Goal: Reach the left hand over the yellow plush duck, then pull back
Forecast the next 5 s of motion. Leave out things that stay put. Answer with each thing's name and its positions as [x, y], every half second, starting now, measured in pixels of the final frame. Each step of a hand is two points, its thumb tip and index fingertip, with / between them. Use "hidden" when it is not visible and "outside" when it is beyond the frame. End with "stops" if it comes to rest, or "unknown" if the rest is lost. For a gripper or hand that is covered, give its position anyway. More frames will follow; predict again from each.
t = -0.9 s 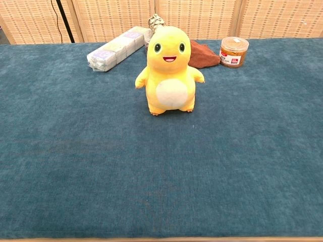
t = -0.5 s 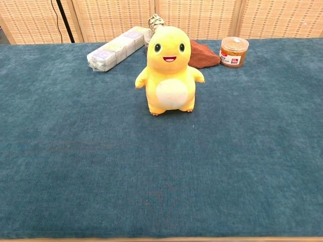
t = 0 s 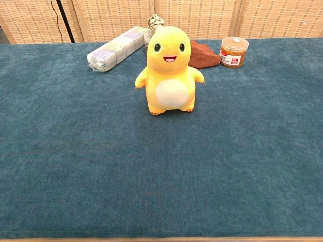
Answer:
yellow plush duck: [170, 73] [170, 73] [170, 73] [170, 73] [170, 73] [171, 74] [169, 78] [168, 81] [169, 77] stops
left robot hand: outside [8, 20]/[3, 0] [146, 7]/[141, 0] [188, 30]/[187, 2] [212, 54]/[211, 13] [220, 66]/[219, 23] [218, 73]/[215, 31] [216, 79]/[213, 38] [224, 37]/[221, 11] [143, 20]/[138, 0] [58, 20]/[53, 0]

